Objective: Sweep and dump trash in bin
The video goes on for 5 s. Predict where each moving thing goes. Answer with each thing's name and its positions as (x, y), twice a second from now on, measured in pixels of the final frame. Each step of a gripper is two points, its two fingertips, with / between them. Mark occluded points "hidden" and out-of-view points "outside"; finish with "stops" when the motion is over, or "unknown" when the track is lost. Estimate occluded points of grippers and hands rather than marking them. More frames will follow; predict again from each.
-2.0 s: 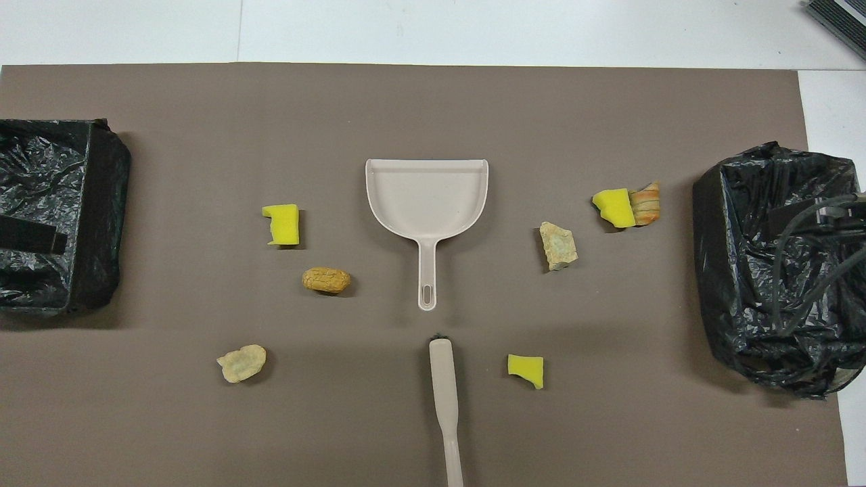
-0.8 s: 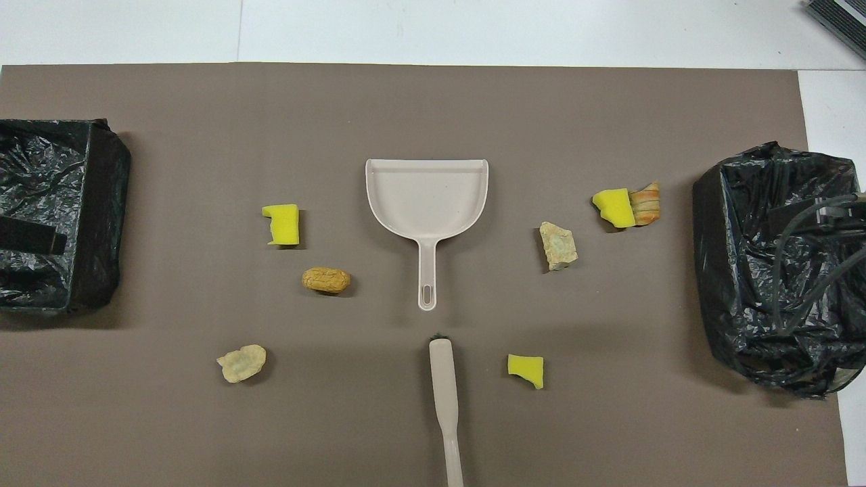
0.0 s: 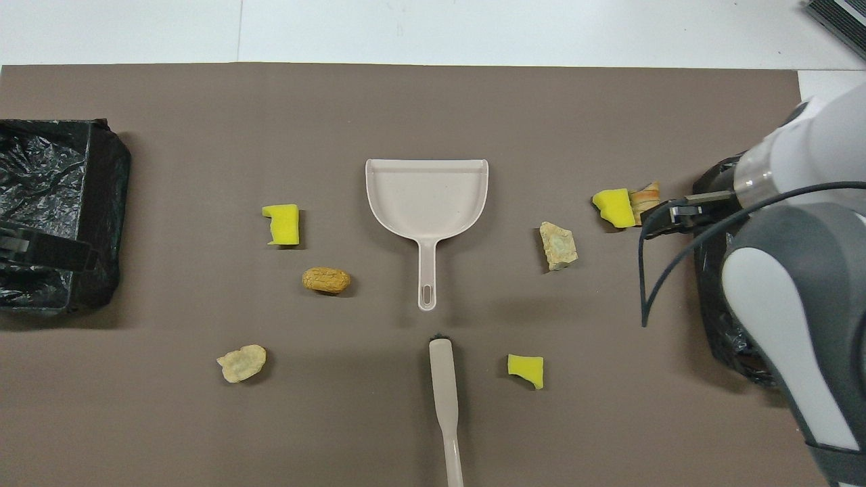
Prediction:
beige dustpan: (426, 212) (426, 212) (426, 212) (426, 212) (426, 212) (429, 202) (448, 178) (492, 171) (526, 192) (533, 223) (527, 233)
robot's left gripper: (87, 252)/(3, 236) (205, 294)/(131, 271) (234, 343)/(163, 321) (233, 343)/(163, 321) (230, 342)/(160, 320) (230, 342)/(159, 320) (242, 340)/(168, 325) (313, 374)/(240, 360) (445, 448)/(378, 439) (478, 474)/(422, 468) (467, 474)/(425, 472)
robot's right gripper: (714, 228)/(649, 232) (583, 236)/(523, 232) (519, 251)/(464, 247) (461, 274)/(409, 269) (443, 277)/(410, 274) (439, 278)/(421, 277) (490, 235)/(473, 240) (573, 221)/(560, 234) (623, 209)/(617, 225) (622, 215)/(622, 232) (610, 216)/(611, 233)

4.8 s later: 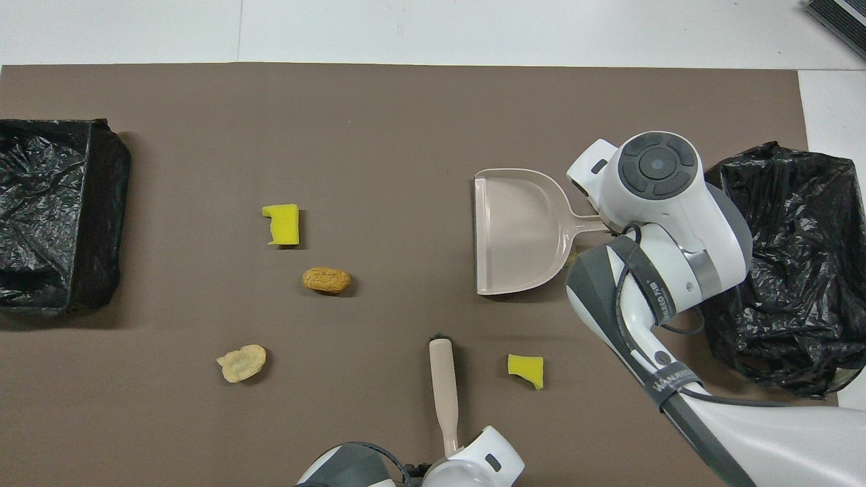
beige dustpan: (529, 231) (524, 235) (522, 237) (506, 244) (486, 250) (447, 258) (437, 260) stops
beige hand brush: (445, 411) (448, 408) (434, 384) (372, 327) (322, 291) (224, 345) (177, 399) (215, 400) (265, 345) (305, 303) (307, 274)
pale crumpled food scrap: (242, 363) (242, 363) (242, 363) hidden hidden (242, 363) (242, 363) (243, 362) (292, 328) (327, 305) (332, 303)
robot's left gripper: (474, 472)/(425, 469) (464, 476)/(430, 473) (448, 442)/(432, 441) (381, 375)/(366, 375) (280, 338)/(263, 337) (213, 396)/(195, 399) (197, 444)/(179, 452) (248, 432)/(233, 442) (306, 367)/(292, 375) (345, 333)/(331, 339) (326, 319)/(310, 321)
robot's right gripper: (615, 215)/(616, 233) (610, 216)/(611, 233) (604, 216)/(606, 233) (594, 219)/(596, 236) (543, 237)/(544, 254) (519, 245)/(520, 263) stops

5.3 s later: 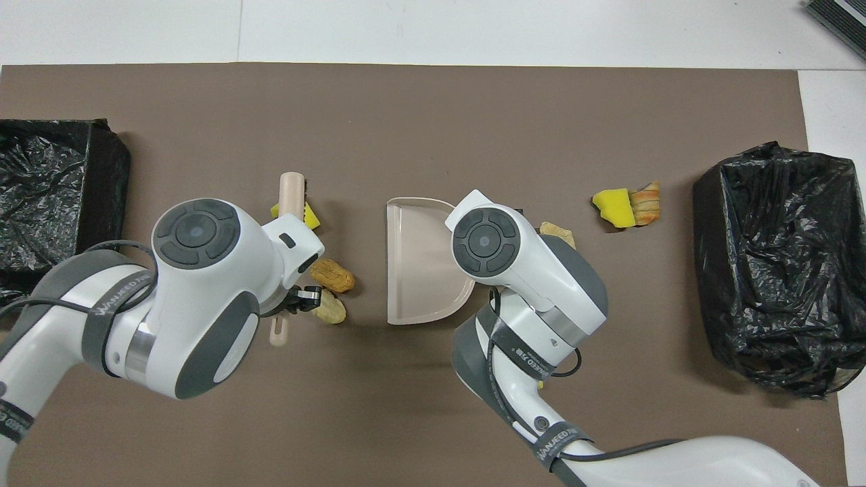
beige hand brush: (286, 256) (252, 222) (247, 217) (292, 256) (309, 261) (274, 313) (291, 309) (327, 295) (354, 301) (365, 316) (373, 333)
yellow sponge piece with green underside: (296, 214) (296, 214) (302, 216) (347, 239) (366, 244) (364, 245) (365, 241) (368, 235) (389, 239) (417, 242) (448, 245)
brown oval nugget: (333, 275) (333, 275) (333, 275) (334, 275) (346, 280) (345, 280) (356, 276) (374, 270) (387, 266) (412, 269) (441, 274)
pale crumpled food scrap: (325, 306) (317, 316) (318, 311) (318, 313) (319, 313) (321, 313) (333, 304) (353, 291) (375, 295) (397, 301) (421, 307)
robot's left gripper: (286, 299)/(270, 298) (232, 254)/(217, 249) (232, 269)/(219, 263) (279, 299)/(267, 291) (297, 314)/(282, 308) (274, 373)/(257, 376) (309, 374)/(294, 379) (342, 336)/(328, 337) (374, 352)/(360, 350) (412, 367)/(397, 366) (375, 389)/(358, 389)
robot's right gripper: (519, 247)/(520, 264) (519, 247)/(520, 264) (520, 248)/(520, 265) (520, 249)/(520, 266) (520, 249)/(520, 266) (520, 250)/(520, 267) (519, 253)/(520, 270) (519, 253)/(520, 270) (521, 255)/(521, 272) (527, 259)/(527, 276) (538, 252)/(538, 269)

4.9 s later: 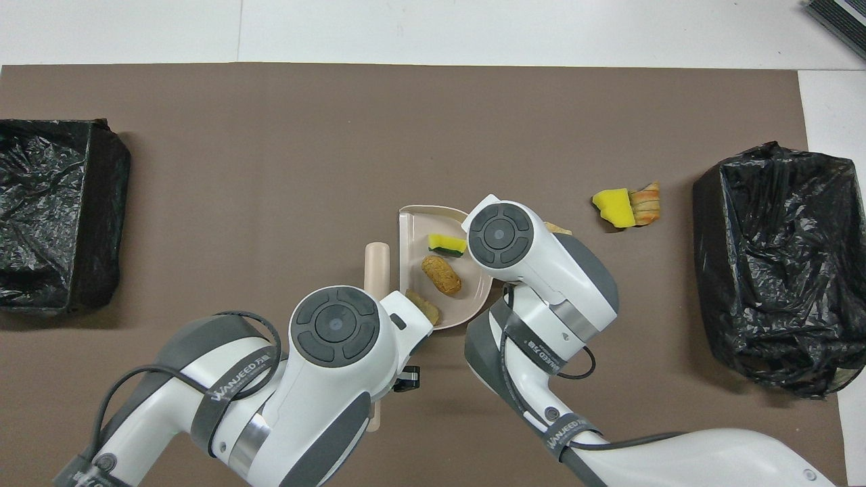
beige dustpan: (448, 266) (454, 251) (464, 224) (497, 217) (608, 203) (713, 211) (819, 232) (847, 250) (845, 248) (799, 231) (676, 214)
beige hand brush: (374, 333) (365, 345) (352, 361) (352, 361) (350, 360) (344, 356) (339, 352) (338, 351) (337, 349) (335, 346) (346, 360)
yellow sponge piece with green underside: (448, 245) (453, 229) (460, 204) (493, 196) (604, 178) (708, 183) (815, 204) (829, 224) (787, 227) stops
brown oval nugget: (441, 275) (446, 259) (455, 233) (488, 226) (600, 211) (705, 220) (815, 240) (830, 256) (789, 259) (782, 261) (782, 261)
pale crumpled food scrap: (421, 307) (426, 291) (433, 264) (466, 259) (580, 248) (685, 256) (792, 274) (805, 288) (778, 294) (788, 299) (788, 299)
robot's left gripper: (378, 386)/(361, 386) (359, 409)/(341, 408) (357, 412)/(339, 412) (357, 412)/(340, 412) (358, 411)/(340, 411) (350, 402)/(332, 403) (348, 400)/(330, 401) (346, 399)/(329, 400) stops
robot's right gripper: (536, 254)/(536, 271) (534, 233)/(534, 251) (565, 208)/(565, 226) (623, 191)/(624, 210) (722, 184)/(724, 204) (836, 197)/(839, 217) outside outside outside outside (773, 187)/(776, 207)

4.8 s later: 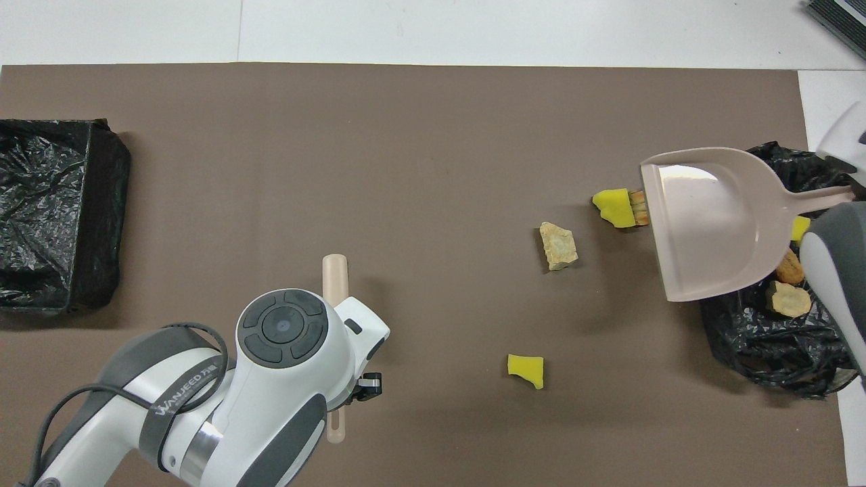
beige dustpan: (724, 221) (607, 205) (513, 189) (516, 167) (504, 169) (486, 177) (478, 182) (462, 198) (432, 221) (418, 235) (418, 235)
beige hand brush: (334, 345) (364, 382) (396, 424) (410, 446) (414, 452) (416, 453) (417, 453) (417, 453) (417, 453) (417, 453) hidden
robot's left gripper: (345, 393)/(328, 394) (345, 405)/(328, 406) (406, 486)/outside outside outside outside (408, 424)/(348, 422) (325, 325)/(258, 315) (225, 280)/(147, 264) (215, 248)/(138, 234) (202, 243)/(122, 229)
robot's right gripper: (837, 187)/(842, 207) (690, 195)/(690, 214) (599, 221)/(592, 237) (582, 233)/(569, 244) (548, 250)/(531, 255) (514, 263)/(497, 266) (512, 263)/(495, 266) (487, 273)/(470, 275) (429, 310)/(412, 310) (436, 313)/(403, 311) (450, 360)/(397, 359)

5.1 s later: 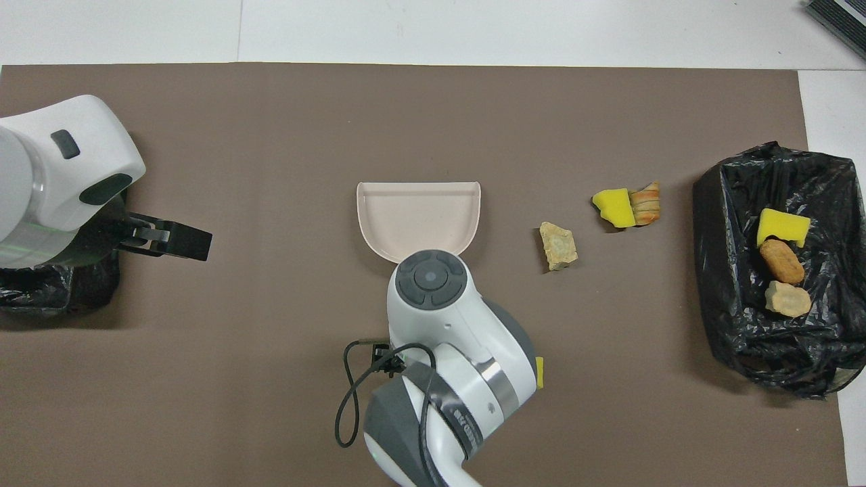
beige hand brush: hidden (417, 453) (417, 453) (417, 453) (421, 454) (489, 423) (583, 348) (650, 268) (667, 230) (665, 223) (645, 238)
robot's left gripper: (200, 243)/(120, 229) (182, 239)/(102, 226) (158, 240)/(79, 223) (98, 234)/(20, 219) (93, 234)/(14, 219) (90, 234)/(10, 220) (182, 257)/(109, 238) (370, 293)/(308, 287) (442, 309)/(390, 305) (439, 302)/(397, 300) (424, 300)/(407, 299)
robot's right gripper: (447, 373)/(392, 372) (438, 458)/(383, 454) outside outside outside (497, 477)/(480, 475) (598, 382)/(581, 383) (689, 289)/(672, 292) (706, 239)/(691, 244) (686, 246)/(672, 251) (645, 260)/(631, 265)

